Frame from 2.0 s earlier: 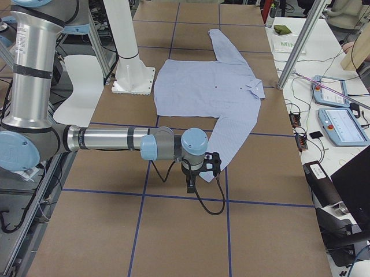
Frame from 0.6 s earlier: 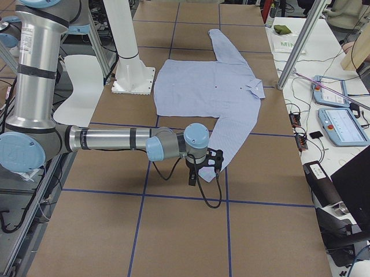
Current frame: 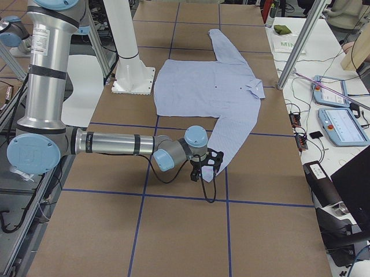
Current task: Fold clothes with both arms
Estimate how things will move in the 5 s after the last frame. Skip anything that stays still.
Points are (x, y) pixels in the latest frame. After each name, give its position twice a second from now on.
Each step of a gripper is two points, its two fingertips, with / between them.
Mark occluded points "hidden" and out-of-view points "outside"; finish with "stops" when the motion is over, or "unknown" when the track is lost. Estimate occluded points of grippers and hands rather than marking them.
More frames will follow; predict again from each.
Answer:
light blue shirt: (213, 95) (213, 95) (213, 95) (213, 95) (213, 95) (213, 95) (212, 94) (212, 92) (211, 89) (210, 86) (210, 86)
robot's right gripper: (202, 163)/(197, 179) (203, 159)/(197, 173) (202, 161)/(196, 175) (201, 164)/(196, 177) (201, 165)/(196, 174) (200, 165)/(200, 165) (208, 148)/(208, 148) (220, 112)/(220, 112) (225, 82)/(225, 82) (229, 64)/(229, 65) (227, 60)/(227, 61)

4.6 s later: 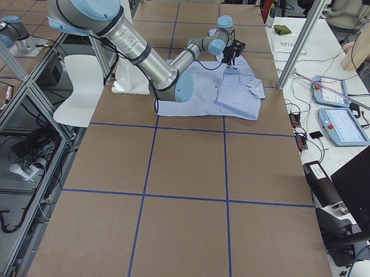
robot's left gripper: outside outside outside (209, 1)/(206, 4) (213, 12)/(212, 15) (213, 22)/(213, 25) (210, 27)/(210, 30) (210, 30)/(210, 32) (211, 32)/(211, 33) (215, 31)/(215, 31) (225, 36)/(225, 36)
robot's right gripper: (229, 63)/(229, 63) (227, 60)/(227, 61) (227, 61)/(225, 63) (227, 55)/(221, 64) (231, 63)/(225, 74) (231, 80)/(225, 92) (232, 89)/(226, 101) (232, 91)/(226, 103) (232, 91)/(226, 104) (230, 95)/(225, 107) (228, 110)/(224, 124)

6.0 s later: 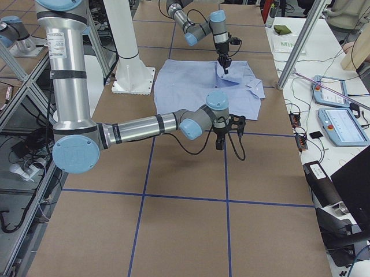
robot's left gripper: (227, 74)/(227, 74) (223, 81)/(223, 81) (221, 82)/(225, 84) (216, 74)/(222, 76) (208, 59)/(210, 61) (207, 47)/(208, 50) (207, 43)/(209, 46) stops
robot's right gripper: (224, 132)/(221, 148) (224, 134)/(220, 149) (222, 134)/(219, 150) (214, 119)/(210, 134) (195, 102)/(189, 115) (177, 99)/(170, 109) (167, 103)/(158, 112) (165, 108)/(157, 115) (164, 109)/(157, 116) stops

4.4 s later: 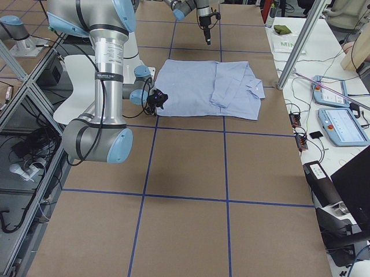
robot's left gripper: (208, 43)/(209, 46) (207, 43)/(209, 46) (207, 43)/(209, 46) (207, 43)/(209, 45) (202, 43)/(204, 45) (191, 47)/(194, 50) (177, 54)/(181, 58) (171, 57)/(174, 61) (170, 58)/(173, 62) (169, 58)/(171, 62) (168, 59)/(170, 63)

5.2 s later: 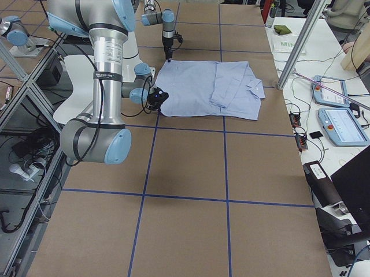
light blue shirt: (209, 89) (209, 89) (209, 89) (209, 89) (210, 87) (210, 86) (212, 84) (216, 84) (220, 85) (224, 86) (227, 86)
robot's left gripper: (167, 59)/(169, 63) (168, 60)/(169, 62) (168, 60)/(168, 60) (168, 58)/(168, 58) (166, 53)/(166, 53) (170, 42)/(170, 42) (187, 36)/(187, 36) (197, 30)/(197, 30) (203, 31)/(203, 31) (215, 39)/(216, 39) (229, 46)/(229, 46)
robot's right gripper: (160, 111)/(160, 111) (160, 111)/(160, 112) (160, 112)/(160, 112) (160, 112)/(160, 112) (157, 107)/(157, 107) (164, 101)/(163, 101) (184, 94)/(184, 94) (192, 85)/(192, 85) (203, 83)/(203, 84) (218, 88)/(218, 88) (230, 96)/(230, 96)

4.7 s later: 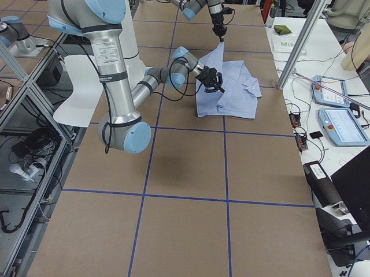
robot's left gripper: (222, 42)/(222, 42) (233, 49)/(233, 49) (239, 54)/(239, 54) (242, 56)/(243, 56) (244, 54)/(247, 56) (240, 49)/(245, 52) (236, 44)/(240, 47) stops
robot's right gripper: (224, 92)/(224, 92) (234, 98)/(233, 99) (239, 102)/(239, 102) (243, 108)/(243, 108) (255, 106)/(252, 109) (257, 96)/(248, 107) (227, 99)/(218, 110) (210, 102)/(201, 112) (209, 105)/(200, 114) (209, 106)/(201, 114) (208, 109)/(203, 113)

